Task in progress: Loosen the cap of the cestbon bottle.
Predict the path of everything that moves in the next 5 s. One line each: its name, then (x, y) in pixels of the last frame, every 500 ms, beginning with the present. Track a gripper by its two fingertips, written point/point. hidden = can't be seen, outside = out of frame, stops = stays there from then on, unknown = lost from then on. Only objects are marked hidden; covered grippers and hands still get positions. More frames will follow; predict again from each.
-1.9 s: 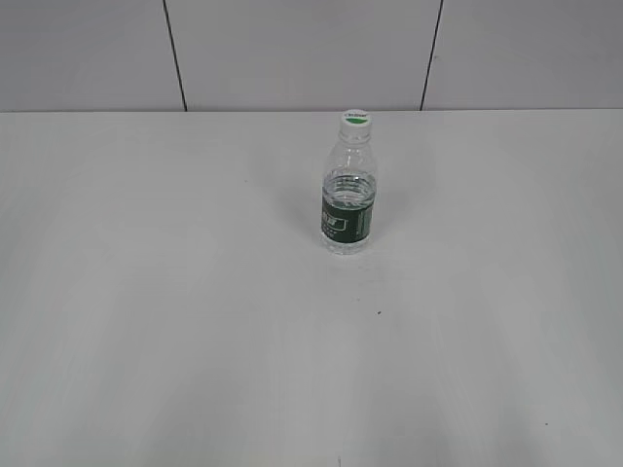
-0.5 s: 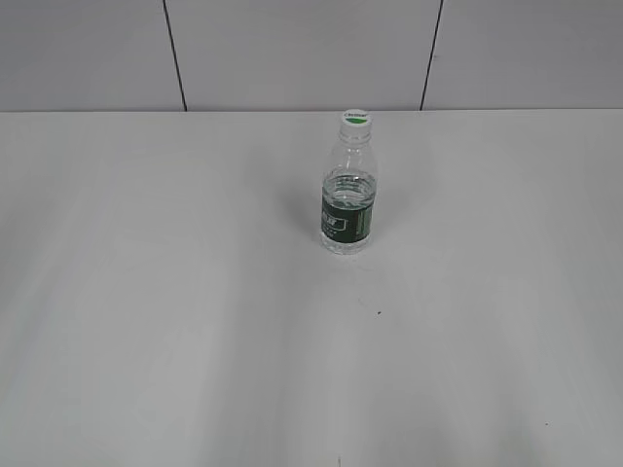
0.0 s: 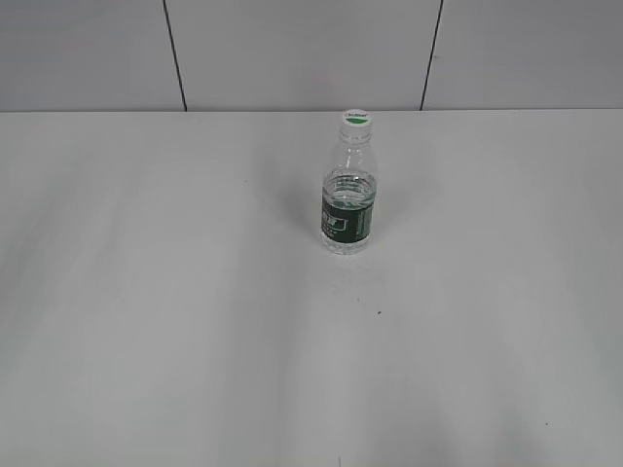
robot's left gripper: outside (123, 69)/(168, 84) (226, 164)/(256, 188) (251, 197)/(275, 225) (284, 193)/(311, 229) (316, 207)/(345, 241) (320, 200)/(353, 227) (321, 199)/(353, 225) (334, 191)/(367, 217) (350, 186)/(384, 211) (349, 183)/(383, 206)

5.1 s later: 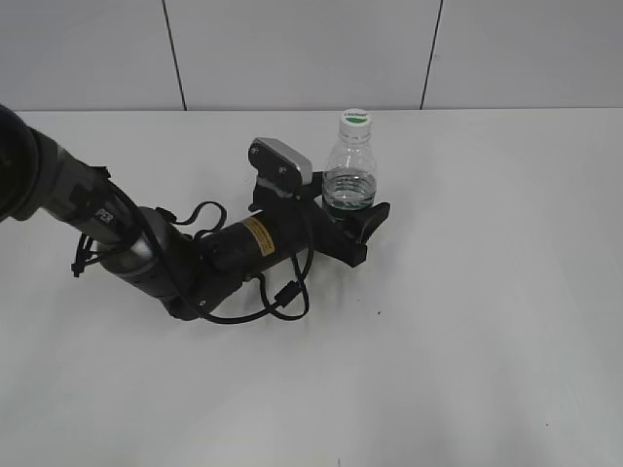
clear water bottle with green label: (349, 189) (348, 189) (348, 188) (344, 192) (302, 215) (297, 256) (301, 255) stops
white and green bottle cap: (355, 123) (355, 122) (354, 122) (350, 123) (312, 141) (312, 186) (312, 186) (307, 182) stops
robot's left gripper: (349, 183)/(383, 206) (350, 184)/(382, 206) (358, 188)/(381, 204) (360, 192)/(382, 211) (316, 208)/(330, 235) (320, 253)/(328, 284) (324, 254)/(333, 283) stops

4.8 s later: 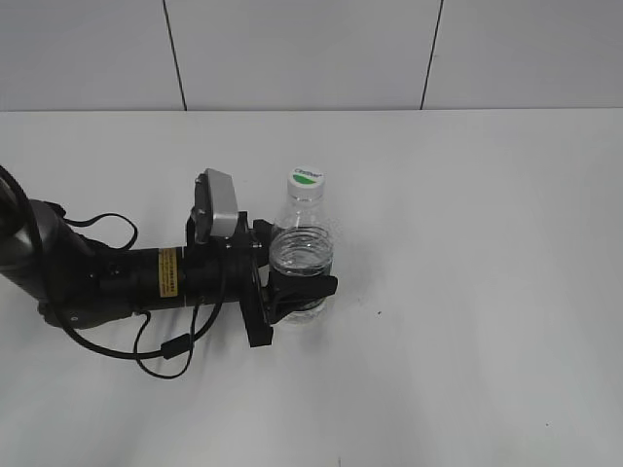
robot's right gripper: outside outside (576, 171)/outside (393, 118)/(454, 111) (290, 136)/(348, 126) (279, 167)/(334, 153) (267, 187)/(317, 172) (276, 186)/(322, 169) (282, 202)/(328, 184) (283, 197)/(328, 179) (285, 195)/(326, 179)

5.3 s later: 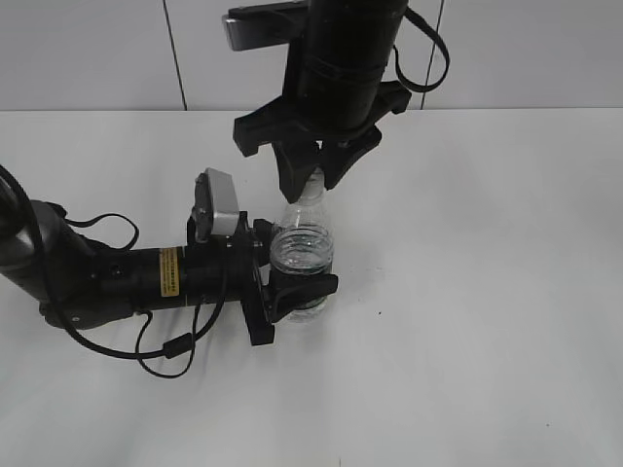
white and green bottle cap: (307, 182) (306, 181) (303, 180) (307, 141) (364, 124) (460, 124) (518, 151) (496, 221) (483, 250) stops
robot's right gripper: (292, 192)/(321, 181) (296, 195)/(317, 178) (308, 196)/(304, 171) (314, 168)/(305, 140) (349, 102)/(371, 86) (460, 61)/(488, 54) (503, 171)/(529, 164) (479, 235)/(502, 228) (468, 258)/(490, 252) stops

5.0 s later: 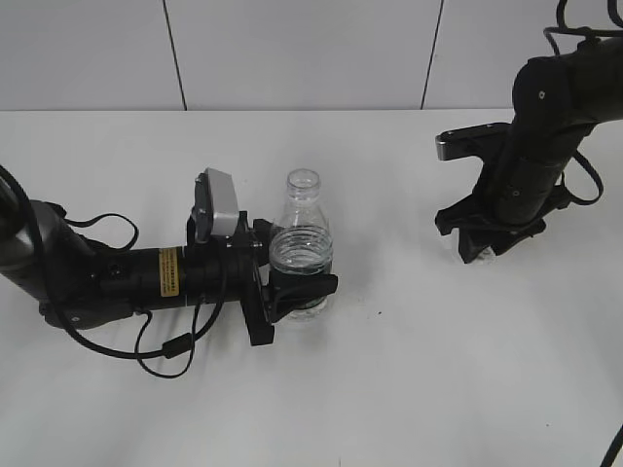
robot's left gripper: (323, 252)/(333, 279) (322, 249)/(333, 276) (313, 254)/(328, 289) (319, 212)/(336, 243) (323, 148)/(340, 180) (268, 64)/(301, 77) (55, 52)/(110, 58) outside outside outside outside
robot's right gripper: (466, 258)/(492, 250) (467, 267)/(505, 255) (470, 272)/(507, 258) (473, 260)/(510, 246) (488, 222)/(528, 206) (508, 210)/(551, 194) (530, 202)/(577, 185) (546, 199)/(595, 182) (593, 195)/outside outside outside

